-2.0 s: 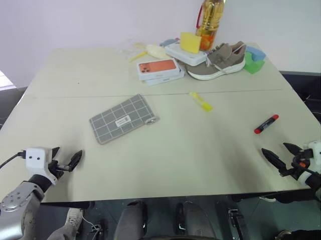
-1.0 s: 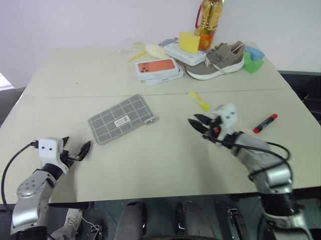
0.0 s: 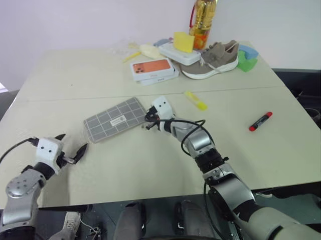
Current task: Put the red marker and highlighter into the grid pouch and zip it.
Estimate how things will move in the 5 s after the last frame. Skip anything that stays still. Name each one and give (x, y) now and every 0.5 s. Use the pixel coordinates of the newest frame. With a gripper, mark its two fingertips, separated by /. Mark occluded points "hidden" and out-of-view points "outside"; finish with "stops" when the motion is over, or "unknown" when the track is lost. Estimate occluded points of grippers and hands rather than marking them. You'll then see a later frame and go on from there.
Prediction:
gray grid pouch: (116, 119) (116, 119) (116, 117) (129, 116) (145, 117) (156, 116) (163, 112) (170, 108) (159, 103) (150, 103) (155, 104)
left gripper: (66, 134)/(87, 143) (91, 121)/(97, 142) (101, 124)/(99, 136) (114, 126)/(111, 133) (128, 128)/(126, 134) (138, 128)/(137, 134) (143, 124)/(143, 129) (149, 120)/(149, 124) (141, 115)/(143, 118) (136, 115)/(138, 118) (139, 116)/(142, 119)
right gripper: (144, 116)/(147, 112) (143, 116)/(147, 112) (143, 116)/(147, 112) (155, 118)/(161, 113) (169, 119)/(177, 115) (177, 121)/(181, 119) (167, 130)/(172, 123) (157, 140)/(163, 127) (176, 129)/(187, 114) (201, 108)/(211, 100) (202, 112)/(208, 107)

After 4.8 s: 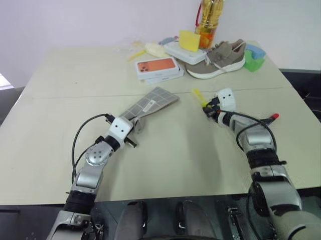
gray grid pouch: (150, 105) (163, 101) (170, 113) (175, 122) (175, 120) (173, 115) (171, 113) (170, 112) (169, 112) (169, 112) (173, 113)
yellow highlighter: (201, 99) (195, 106) (194, 119) (187, 126) hidden hidden hidden hidden hidden hidden hidden
red and black marker: (267, 123) (267, 123) (267, 123) (267, 123) (266, 123) (265, 123) (263, 122) (263, 121) (264, 121) (256, 118) (227, 123)
left gripper: (135, 117)/(138, 120) (144, 115)/(147, 118) (151, 122)/(152, 126) (158, 130)/(157, 134) (160, 128)/(158, 132) (158, 123)/(157, 127) (156, 120)/(155, 124) stops
right gripper: (203, 108)/(208, 104) (200, 118)/(208, 111) (202, 127)/(208, 119) (194, 139)/(205, 123) (227, 129)/(246, 116) (258, 123)/(274, 114) (258, 124)/(267, 119) (258, 126)/(266, 122) (260, 126)/(267, 124) (255, 125)/(260, 122) (228, 129)/(233, 124)

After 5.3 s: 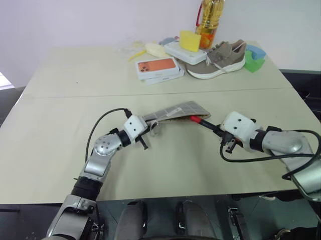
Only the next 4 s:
gray grid pouch: (176, 113) (181, 122) (186, 115) (189, 106) (189, 105) (187, 106) (185, 105) (185, 105) (181, 108)
red and black marker: (210, 126) (200, 129) hidden hidden hidden hidden hidden hidden hidden
left gripper: (156, 119)/(157, 124) (164, 125)/(164, 129) (167, 118)/(168, 122) (167, 111)/(169, 114) (168, 109)/(170, 113) (166, 110)/(169, 114) (164, 111)/(166, 114) (165, 111)/(166, 113) (159, 112)/(160, 116)
right gripper: (213, 131)/(216, 125) (195, 131)/(197, 126) (185, 124)/(190, 112) (177, 116)/(185, 104) (170, 115)/(176, 109) (167, 118)/(174, 114) (163, 122)/(173, 118) (173, 120)/(177, 117) (213, 116)/(217, 113)

